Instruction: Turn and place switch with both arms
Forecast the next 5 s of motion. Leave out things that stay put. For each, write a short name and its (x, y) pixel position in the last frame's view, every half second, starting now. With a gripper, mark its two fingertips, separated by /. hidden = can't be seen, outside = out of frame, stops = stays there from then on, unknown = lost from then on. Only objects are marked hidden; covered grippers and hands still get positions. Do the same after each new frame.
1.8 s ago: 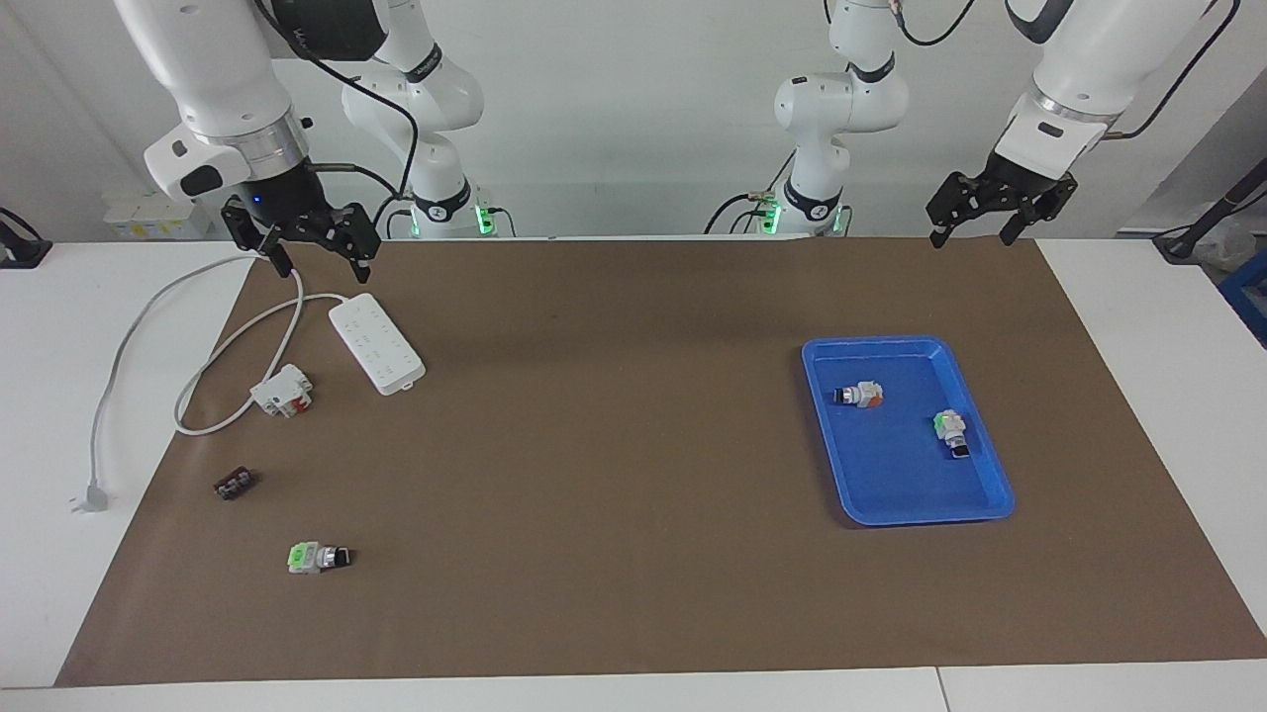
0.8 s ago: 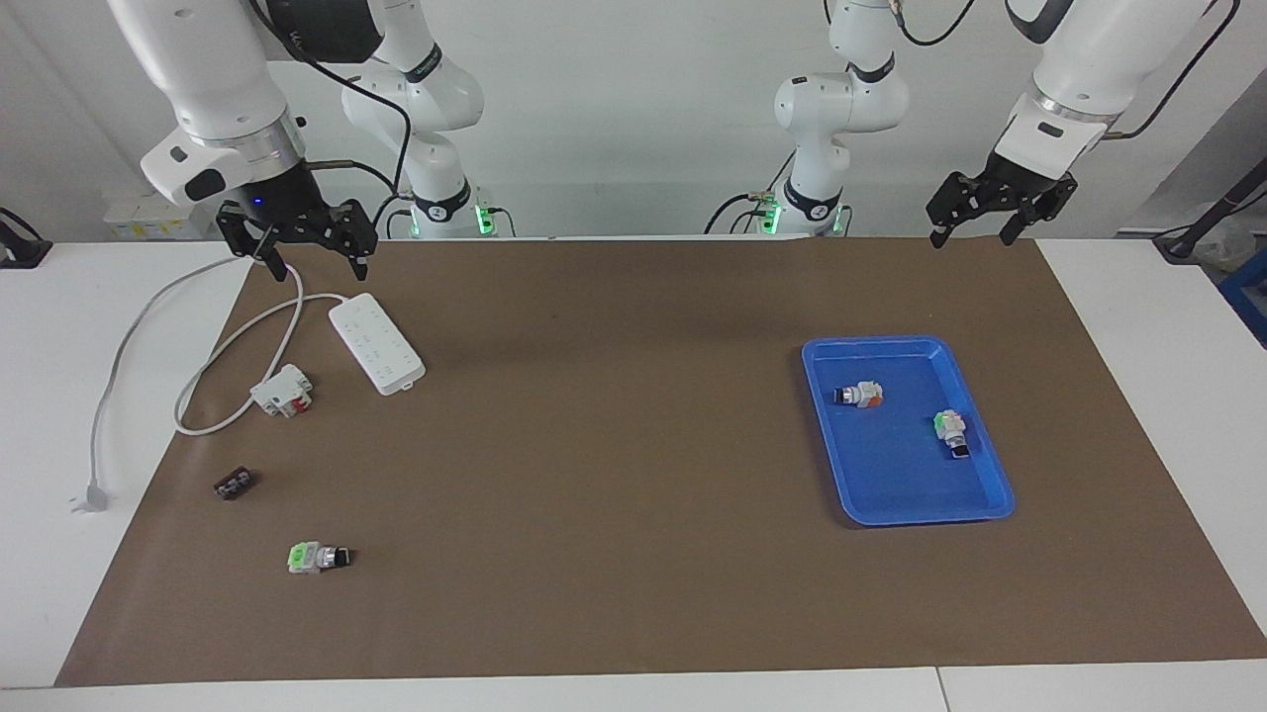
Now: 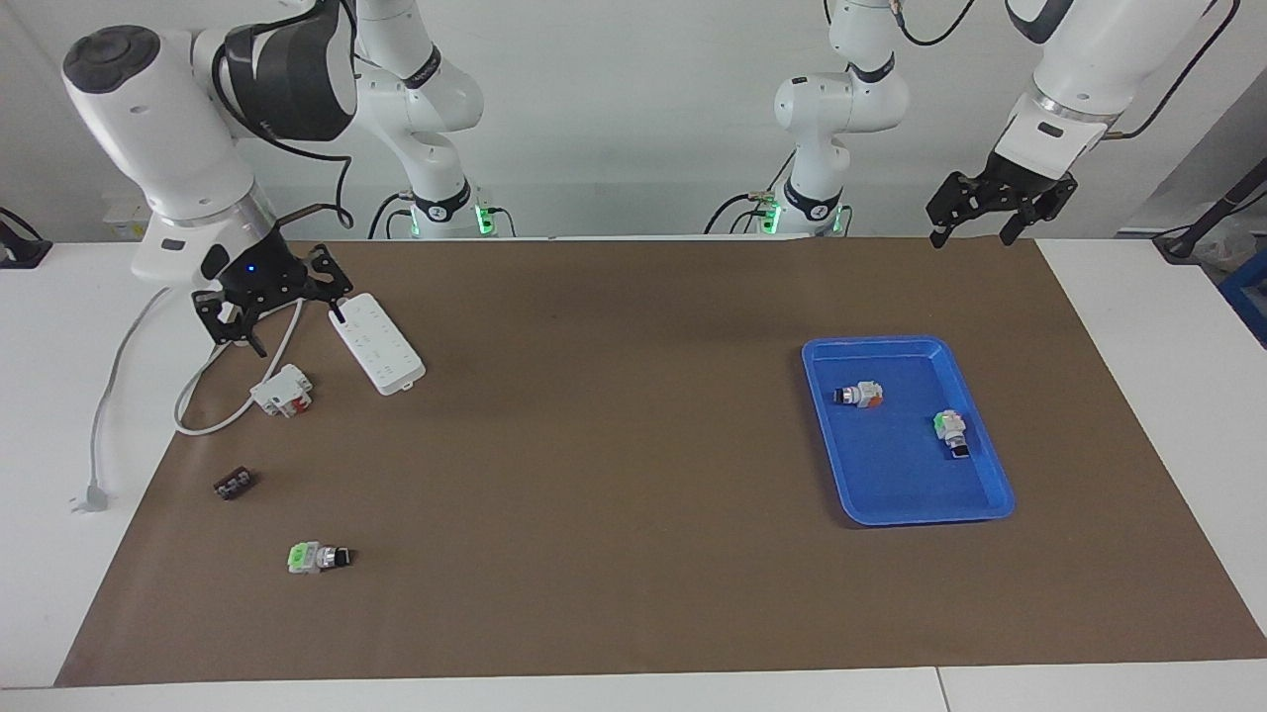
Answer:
green and white switch with black knob: (319, 558) (319, 558) (319, 558) (319, 558) (319, 558) (319, 558) (319, 558) (319, 556) (317, 554) (320, 546) (364, 504)
robot's left gripper: (940, 242)/(1005, 239) (940, 242)/(1005, 239) (940, 242)/(1005, 239) (939, 242)/(1004, 239) (939, 242)/(1004, 239) (939, 242)/(1004, 239) (939, 242)/(1004, 239) (939, 242)/(1004, 239) (937, 242)/(1002, 239) (926, 243)/(991, 241) (903, 239)/(962, 243)
robot's right gripper: (267, 350)/(338, 320) (281, 427)/(336, 380) (289, 492)/(324, 436) (282, 557)/(309, 497) (283, 589)/(309, 530) (304, 589)/(324, 533) (306, 579)/(322, 536) (306, 576)/(323, 535) (302, 572)/(320, 532) (304, 561)/(317, 535) (349, 518)/(359, 490)

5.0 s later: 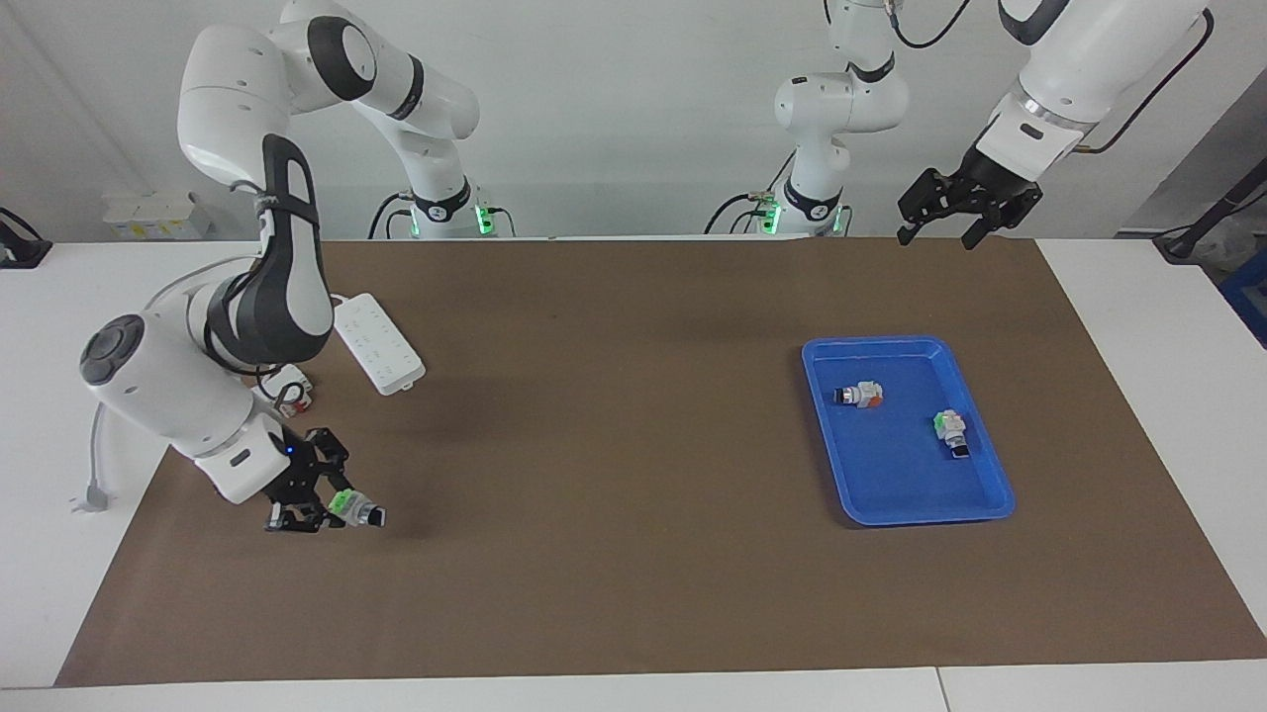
green and white switch with black knob: (356, 508) (476, 437) (574, 358) (624, 289) (639, 284) stops
robot's left gripper: (905, 239)/(965, 243) (861, 230)/(911, 243) (814, 240)/(855, 253) (777, 248)/(807, 259) (735, 246)/(748, 250) (699, 258)/(708, 258) (684, 273)/(692, 272) (668, 271)/(676, 271) (668, 280)/(676, 279) (665, 287)/(671, 286) (665, 287)/(667, 287)
robot's right gripper: (344, 522)/(354, 495) (463, 450)/(463, 424) (563, 398)/(557, 374) (609, 313)/(603, 290) (623, 314)/(617, 290) stops

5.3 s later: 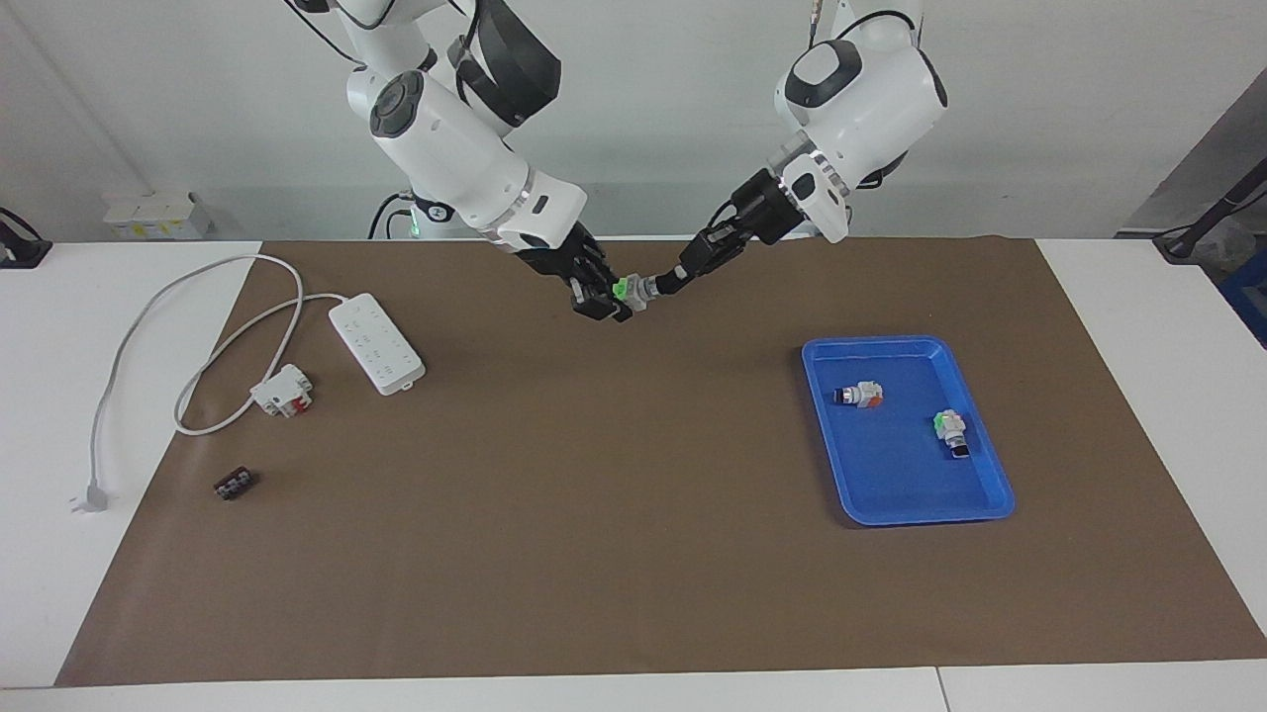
green and white switch with black knob: (641, 291) (641, 291) (640, 291) (641, 291) (643, 291) (643, 291) (645, 292) (675, 314) (737, 338) (834, 356) (907, 350)
robot's left gripper: (666, 288)/(668, 288) (664, 287)/(667, 289) (661, 284)/(666, 288) (659, 281)/(665, 286) (661, 279)/(666, 285) (662, 280)/(667, 285) (664, 281)/(669, 286) (677, 296)/(682, 301) (752, 323)/(758, 327) (863, 347)/(870, 349) (920, 337)/(927, 338)
robot's right gripper: (626, 317)/(621, 295) (626, 317)/(621, 295) (627, 317)/(622, 295) (629, 318)/(624, 296) (630, 318)/(625, 297) (630, 318)/(625, 297) (631, 320)/(626, 299) (624, 324)/(616, 281) (617, 328)/(609, 284) (597, 333)/(593, 288) (530, 358)/(545, 309)

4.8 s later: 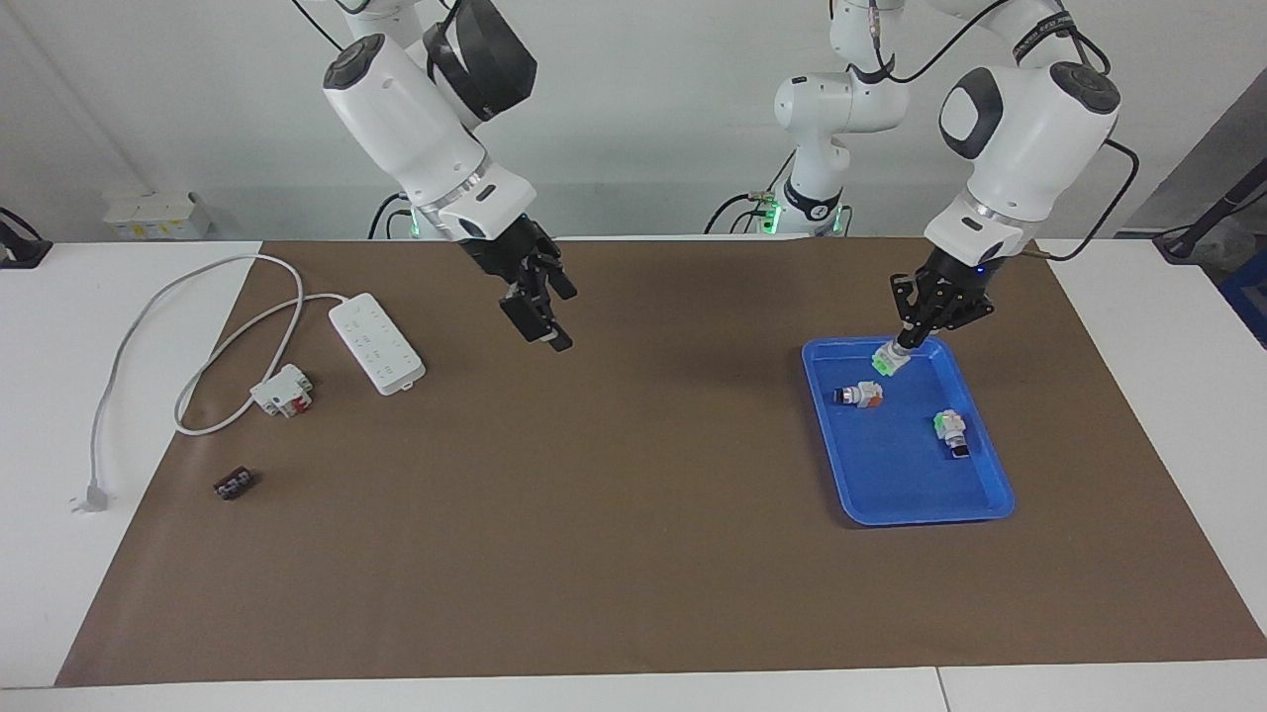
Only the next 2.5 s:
green and white switch with black knob: (893, 356) (920, 348) (910, 361) (901, 375) stops
robot's left gripper: (907, 341)/(914, 342) (939, 330)/(945, 330) (922, 353)/(928, 354) (932, 348)/(953, 349) (958, 296)/(991, 297) (957, 250)/(1022, 252)
robot's right gripper: (566, 345)/(571, 299) (466, 370)/(504, 319) (404, 356)/(473, 322) (318, 313)/(391, 309) (313, 276)/(384, 280) (316, 271)/(385, 277)

